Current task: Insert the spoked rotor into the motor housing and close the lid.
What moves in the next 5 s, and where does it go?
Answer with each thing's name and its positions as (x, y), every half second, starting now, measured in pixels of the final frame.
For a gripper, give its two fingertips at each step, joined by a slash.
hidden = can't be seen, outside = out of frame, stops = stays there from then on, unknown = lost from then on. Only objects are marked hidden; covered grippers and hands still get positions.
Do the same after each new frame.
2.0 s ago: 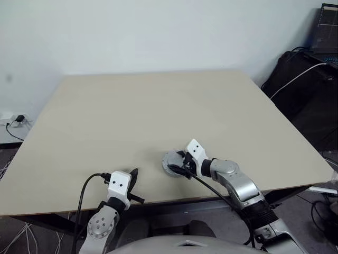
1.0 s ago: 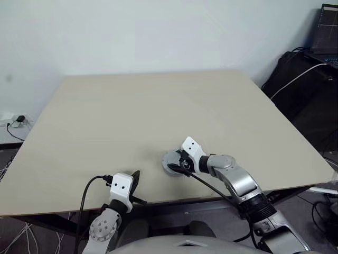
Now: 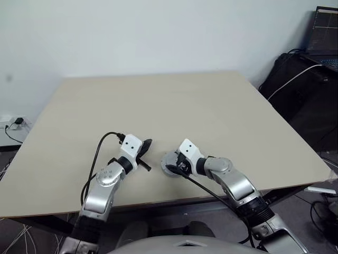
left gripper: (152, 139)/(151, 145) (164, 153)/(162, 158) (172, 157)/(170, 164) (173, 158)/(171, 164) (174, 158)/(172, 164) (174, 158)/(172, 163) (174, 158)/(172, 163) (174, 158)/(172, 163) (173, 158)/(171, 163) (173, 158)/(171, 163) (169, 156)/(167, 161)
right gripper: (165, 166)/(175, 152) (166, 166)/(175, 152) (166, 166)/(176, 153) (167, 168)/(178, 153) (177, 176)/(190, 160) (178, 162)/(193, 157) (175, 161)/(183, 165) (177, 160)/(180, 166) (173, 159)/(176, 165) (171, 160)/(174, 166) (173, 165)/(175, 169)

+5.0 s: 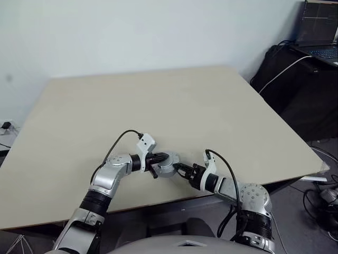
grey round lid: (167, 162) (164, 160) (166, 161) (165, 161) (165, 161) (165, 155) (165, 149) (155, 147) (147, 150) (145, 156) (144, 160)
grey round motor housing: (167, 165) (164, 164) (166, 165) (165, 164) (165, 164) (165, 158) (165, 152) (155, 150) (147, 154) (145, 159) (144, 164)
left gripper: (169, 156)/(167, 161) (160, 155)/(158, 159) (161, 157)/(159, 161) (158, 156)/(157, 160) (159, 156)/(157, 160) (145, 159)/(145, 165) (132, 162)/(133, 169) (136, 159)/(137, 165) (139, 158)/(140, 165) stops
right gripper: (173, 165)/(175, 169) (172, 161)/(174, 167) (166, 159)/(169, 166) (170, 162)/(172, 168) (170, 162)/(172, 168) (171, 157)/(173, 163) (173, 151)/(175, 158) (162, 149)/(165, 155) (155, 152)/(158, 158) (153, 157)/(157, 163) (152, 159)/(157, 166)

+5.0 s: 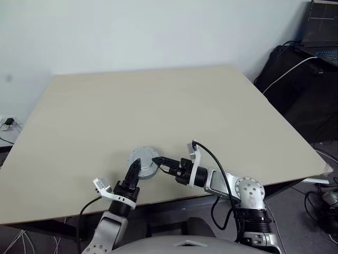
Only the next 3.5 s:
grey round lid: (144, 160) (136, 147) (127, 133) (126, 129) (125, 135) stops
grey round motor housing: (144, 164) (136, 150) (127, 136) (126, 132) (125, 138) stops
left gripper: (139, 158)/(140, 165) (132, 144)/(132, 150) (124, 130)/(125, 136) (124, 126)/(125, 132) (126, 135)/(127, 141) (106, 159)/(126, 158) (92, 162)/(117, 158) (87, 160)/(113, 156)
right gripper: (152, 159)/(157, 166) (158, 161)/(168, 160) (165, 162)/(178, 155) (168, 163)/(183, 154) (168, 165)/(183, 155) (180, 151)/(199, 145) (190, 151)/(211, 146) (193, 152)/(214, 148)

